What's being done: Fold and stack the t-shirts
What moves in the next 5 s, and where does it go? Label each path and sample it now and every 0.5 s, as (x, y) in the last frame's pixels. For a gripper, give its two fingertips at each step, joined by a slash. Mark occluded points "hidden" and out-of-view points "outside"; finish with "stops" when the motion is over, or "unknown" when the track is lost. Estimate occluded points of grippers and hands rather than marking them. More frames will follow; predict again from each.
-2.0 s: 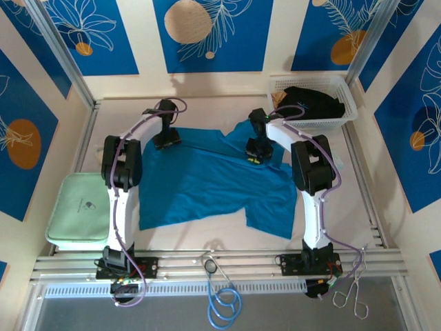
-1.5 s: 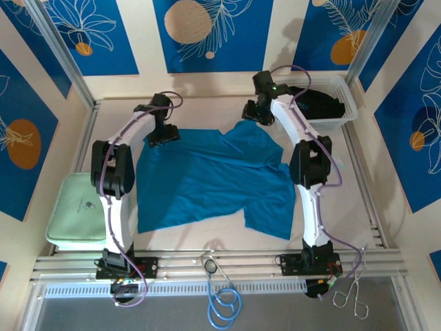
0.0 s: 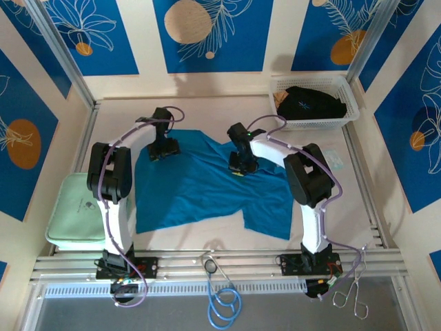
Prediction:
blue t-shirt: (213, 182) (212, 183) (212, 183) (212, 183) (212, 183) (212, 183) (214, 172) stops
robot's left gripper: (159, 159)/(175, 155) (158, 157)/(174, 153) (159, 158)/(175, 154) (160, 158)/(176, 154) (160, 159)/(176, 156) (159, 159)/(176, 156) (160, 159)/(177, 156) (161, 158)/(178, 155) (149, 138)/(164, 134) (136, 141)/(143, 138) (138, 140)/(145, 136)
robot's right gripper: (238, 172)/(240, 173) (250, 139)/(261, 143) (250, 147)/(260, 149) (246, 150)/(257, 153) (248, 153)/(260, 155) (253, 155)/(253, 155) (250, 98)/(255, 98) (256, 108)/(272, 106) (248, 140)/(248, 140) (242, 155)/(242, 155) (245, 164)/(245, 164)

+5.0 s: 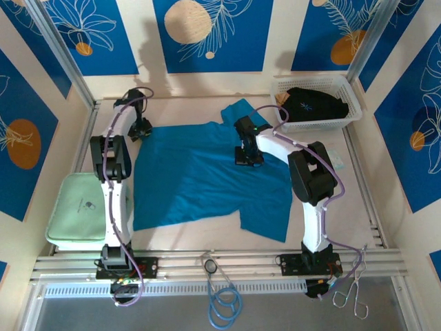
blue t-shirt: (214, 171) (213, 171) (211, 169) (210, 168) (211, 173) (211, 181) (211, 181) (211, 178) (211, 172) (211, 166) (212, 163)
robot's left gripper: (138, 140)/(145, 136) (139, 132)/(139, 132) (125, 132)/(143, 128) (152, 154)/(171, 151) (159, 185)/(177, 182) (150, 194)/(171, 191) (139, 223)/(158, 219) (146, 214)/(164, 211) (143, 199)/(162, 195) (146, 153)/(169, 149) (154, 151)/(172, 148)
robot's right gripper: (245, 164)/(245, 164) (245, 168)/(245, 168) (246, 172)/(246, 172) (259, 169)/(260, 169) (262, 183)/(262, 183) (267, 188)/(268, 188) (276, 224)/(276, 224) (269, 211)/(269, 211) (275, 184)/(276, 184) (266, 152)/(266, 153) (251, 137)/(251, 137)

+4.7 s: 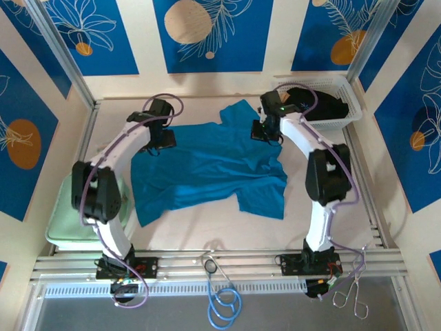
blue t-shirt: (212, 163) (212, 163) (212, 166) (214, 170) (215, 174) (215, 175) (215, 175) (215, 175) (215, 175) (215, 176) (214, 182)
robot's left gripper: (147, 147)/(167, 144) (158, 149)/(176, 147) (162, 158)/(180, 156) (160, 147)/(179, 145) (134, 138)/(148, 135) (138, 134)/(151, 133) (144, 135)/(150, 134) (145, 140)/(145, 140) (141, 141)/(141, 141) (150, 154)/(150, 154) (149, 157)/(149, 157)
robot's right gripper: (257, 138)/(258, 138) (252, 142)/(252, 142) (257, 152)/(258, 152) (262, 154)/(263, 154) (259, 172)/(261, 173) (254, 185)/(255, 185) (255, 185)/(255, 185) (262, 178)/(263, 178) (247, 141)/(261, 143) (255, 144)/(255, 144) (241, 162)/(241, 162)

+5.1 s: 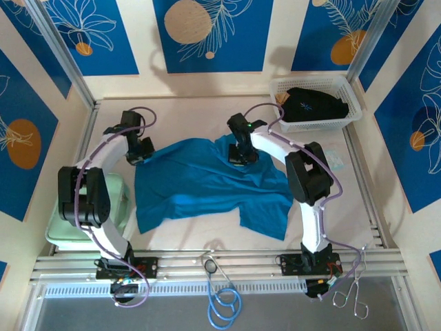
blue t-shirt: (214, 183) (215, 183) (215, 182) (215, 182) (215, 182) (215, 182) (214, 182) (224, 180) (234, 178) (239, 178) (234, 174)
robot's left gripper: (148, 156)/(149, 156) (148, 159)/(149, 159) (152, 158)/(152, 158) (156, 159)/(156, 159) (156, 159)/(156, 159) (157, 160)/(157, 160) (158, 152)/(158, 152) (138, 106)/(138, 106) (103, 115)/(103, 115) (80, 138)/(81, 138) (86, 125)/(87, 126)
robot's right gripper: (239, 164)/(239, 164) (238, 139)/(249, 141) (244, 132)/(252, 133) (242, 132)/(250, 133) (242, 133)/(250, 134) (245, 135)/(248, 135) (246, 139)/(246, 139) (270, 109)/(270, 109) (325, 103)/(326, 102) (389, 122)/(390, 122) (384, 53)/(385, 53)

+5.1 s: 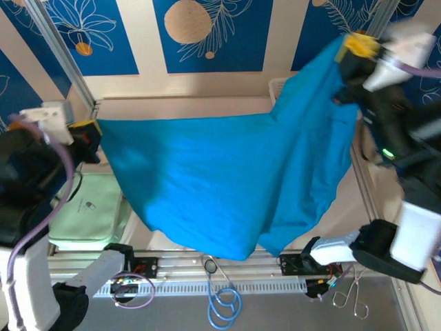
blue t-shirt: (233, 168) (220, 159) (214, 155) (213, 156) (213, 162) (212, 168) (212, 169) stops
robot's left gripper: (96, 120)/(96, 120) (130, 107)/(130, 107) (141, 112)/(142, 112) (140, 118)/(140, 118) (139, 124)/(140, 124) (142, 144)/(142, 144) (139, 150)/(144, 149) (135, 151)/(148, 147) (128, 136)/(146, 130) (150, 150)/(154, 148) (152, 148)/(155, 147)
robot's right gripper: (349, 38)/(350, 37) (281, 66)/(281, 66) (268, 86)/(269, 86) (263, 90)/(263, 90) (270, 110)/(270, 110) (271, 144)/(271, 144) (273, 157)/(273, 157) (267, 169)/(277, 171) (258, 141)/(269, 142) (250, 136)/(259, 137) (248, 137)/(256, 138)

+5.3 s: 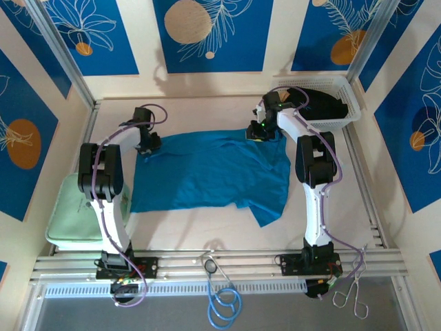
robot's left gripper: (152, 149)/(155, 148) (151, 147)/(154, 146) (151, 147)/(154, 146) (141, 139)/(144, 138) (138, 144)/(147, 141) (134, 154)/(145, 151) (137, 181)/(146, 178) (135, 190)/(146, 186) (135, 190)/(146, 186) (131, 191)/(144, 187) (130, 207)/(140, 202)
robot's right gripper: (249, 139)/(254, 139) (250, 142)/(258, 142) (252, 142)/(252, 142) (241, 149)/(241, 149) (239, 163)/(243, 163) (256, 163)/(260, 164) (264, 196)/(268, 197) (256, 216)/(264, 217) (262, 221)/(262, 221) (276, 223)/(276, 223) (280, 215)/(281, 214)

